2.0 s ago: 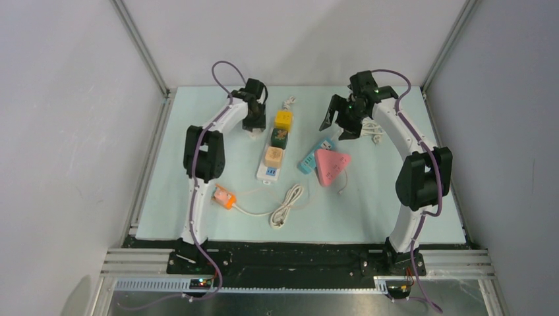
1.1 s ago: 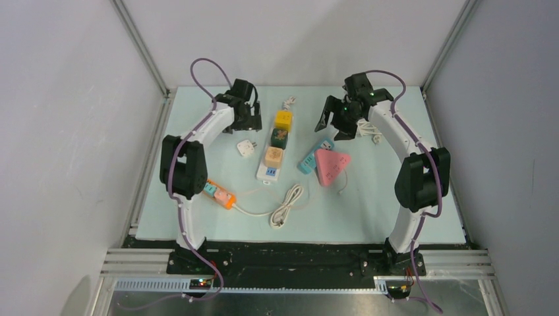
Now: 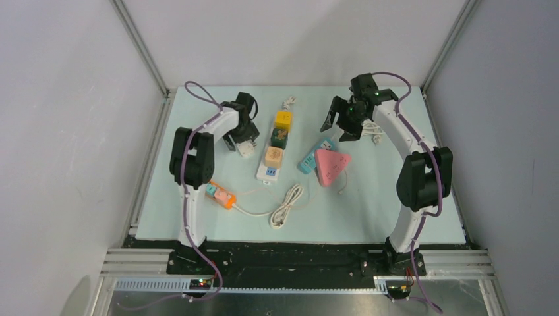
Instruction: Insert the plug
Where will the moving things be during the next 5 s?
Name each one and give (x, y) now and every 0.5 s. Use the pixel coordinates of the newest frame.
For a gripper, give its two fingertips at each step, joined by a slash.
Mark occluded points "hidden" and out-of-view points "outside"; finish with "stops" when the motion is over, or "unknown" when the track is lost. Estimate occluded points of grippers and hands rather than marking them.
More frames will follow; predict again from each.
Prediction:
white plug adapter: (246, 148) (245, 148) (254, 131) (263, 112) (262, 114) (267, 117) (284, 124) (297, 126) (310, 123) (312, 117) (313, 97)
robot's left gripper: (234, 149)/(251, 141) (237, 148)/(248, 142) (242, 134)/(254, 129) (259, 113)/(269, 102) (259, 115)/(267, 103) (256, 121)/(270, 101) (248, 116)/(267, 107) (285, 118)/(289, 116) (303, 124)/(305, 122) (307, 121)/(307, 121) (309, 94)/(309, 94)
robot's right gripper: (322, 131)/(339, 139) (323, 130)/(340, 139) (307, 132)/(325, 139) (269, 125)/(286, 127) (261, 113)/(273, 116) (265, 110)/(268, 111) (278, 116)/(280, 117) (294, 122)/(294, 122) (305, 116)/(305, 116) (305, 111)/(305, 116) (308, 102)/(314, 110)

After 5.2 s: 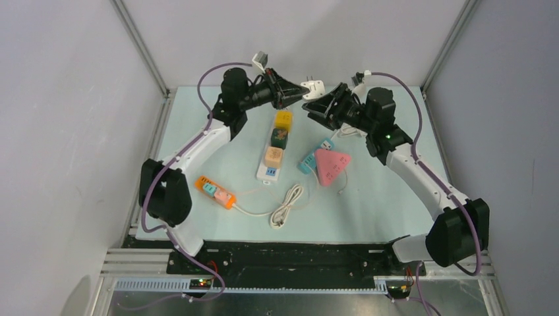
white plug adapter: (313, 89) (308, 92) (309, 94) (323, 107) (332, 138) (340, 170) (342, 171) (344, 169) stops
robot's left gripper: (309, 92)/(309, 91) (303, 95)/(304, 94) (304, 97)/(304, 95) (294, 107)/(298, 94) (296, 135)/(312, 131) (306, 139)/(323, 138) (305, 148)/(321, 149) stops
robot's right gripper: (303, 105)/(308, 113) (307, 98)/(308, 102) (307, 96)/(308, 98) (325, 109)/(326, 111) (344, 164)/(345, 166) (343, 170)/(344, 172) (350, 162)/(352, 164) (345, 167)/(347, 169) (345, 168)/(347, 170) (346, 167)/(348, 169) (347, 164)/(348, 166)

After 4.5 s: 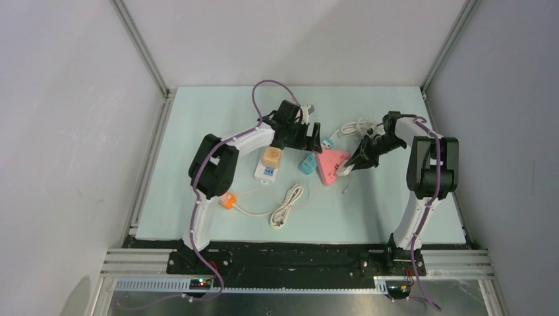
white plug adapter: (345, 168) (346, 168) (347, 168) (345, 168) (346, 166) (345, 165) (346, 164) (344, 161) (346, 145) (343, 129) (332, 123)
robot's left gripper: (303, 148)/(320, 151) (304, 148)/(321, 152) (304, 149)/(322, 152) (304, 149)/(323, 152) (305, 149)/(323, 153) (305, 149)/(323, 153) (297, 128)/(317, 132) (284, 110)/(306, 114) (293, 105)/(309, 104) (309, 120)/(324, 122) (314, 115)/(317, 115)
robot's right gripper: (346, 167)/(348, 169) (347, 164)/(348, 166) (348, 167)/(350, 169) (347, 166)/(349, 168) (347, 165)/(349, 168) (345, 164)/(348, 166) (346, 168)/(349, 169) (343, 157)/(346, 158) (347, 146)/(350, 145) (341, 136)/(343, 135) (333, 127)/(335, 125)

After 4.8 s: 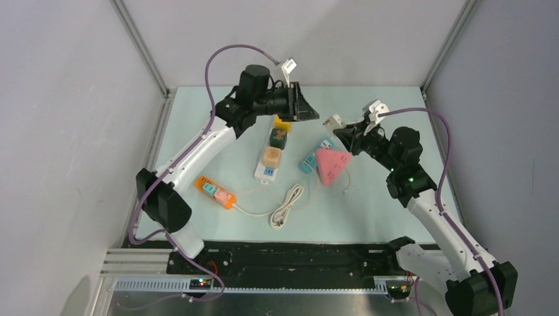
white plug adapter: (334, 124) (329, 120) (324, 116) (321, 111) (329, 99) (333, 90) (329, 124) (337, 158) (336, 168) stops
robot's left gripper: (314, 116)/(318, 115) (302, 115)/(312, 119) (304, 108)/(320, 116) (306, 95)/(320, 100) (282, 83)/(300, 85) (274, 76)/(294, 80) (273, 92)/(293, 96) (292, 127)/(306, 147) (321, 156)/(325, 182) (325, 166)/(327, 176) (325, 162)/(328, 176)
robot's right gripper: (336, 128)/(338, 127) (335, 121)/(337, 120) (324, 122)/(324, 123) (324, 112)/(324, 114) (333, 102)/(332, 104) (337, 91)/(335, 93) (332, 121)/(332, 124) (337, 157)/(337, 160) (334, 167)/(334, 170) (330, 169)/(330, 172) (328, 167)/(329, 170)

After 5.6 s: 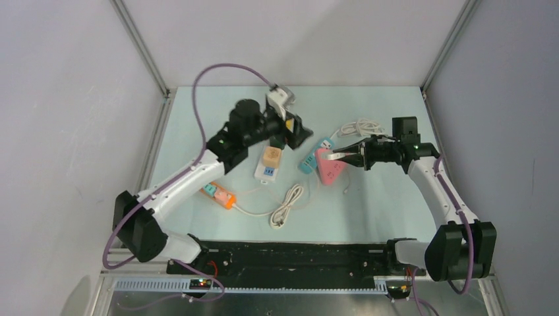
white plug adapter: (336, 156) (331, 143) (326, 129) (321, 127) (315, 125) (312, 121) (311, 116) (314, 116) (322, 116) (350, 122) (352, 134)
robot's left gripper: (296, 117)/(313, 133) (313, 124)/(322, 129) (317, 128)/(326, 132) (318, 125)/(326, 130) (318, 123)/(325, 127) (318, 123)/(323, 125) (319, 128)/(325, 131) (317, 118)/(324, 121) (288, 107)/(299, 110) (291, 114)/(305, 128) (329, 115)/(340, 135)
robot's right gripper: (334, 153)/(334, 157) (331, 137)/(331, 140) (329, 128)/(328, 131) (324, 126)/(323, 129) (318, 124)/(318, 127) (314, 119)/(313, 122) (314, 116)/(313, 118) (318, 107)/(316, 110) (321, 118)/(319, 120) (357, 117)/(355, 121) (350, 132)/(349, 136)

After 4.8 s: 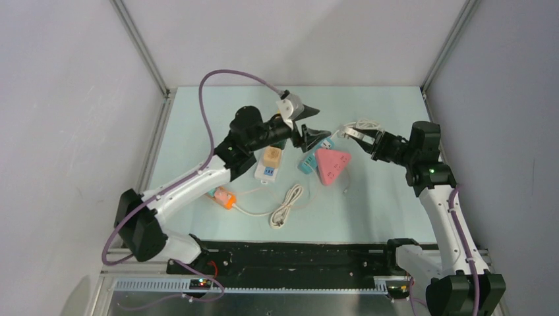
white plug adapter: (353, 134) (349, 135) (347, 135) (347, 133) (347, 132) (345, 136) (343, 144) (341, 150) (341, 150) (341, 156) (342, 163)
robot's left gripper: (319, 112)/(330, 132) (337, 129)/(344, 143) (337, 132)/(345, 144) (338, 129)/(348, 141) (335, 136)/(341, 142) (322, 130)/(330, 136) (323, 137)/(329, 148) (335, 145)/(340, 157) (335, 147)/(336, 151) (322, 134)/(324, 139) (305, 134)/(309, 139)
robot's right gripper: (352, 131)/(351, 134) (350, 133)/(348, 137) (349, 132)/(347, 136) (349, 132)/(347, 136) (349, 130)/(347, 134) (348, 135)/(347, 138) (346, 147)/(345, 151) (342, 149)/(341, 153) (343, 149)/(342, 153) (342, 150)/(341, 154) (341, 161)/(342, 164)

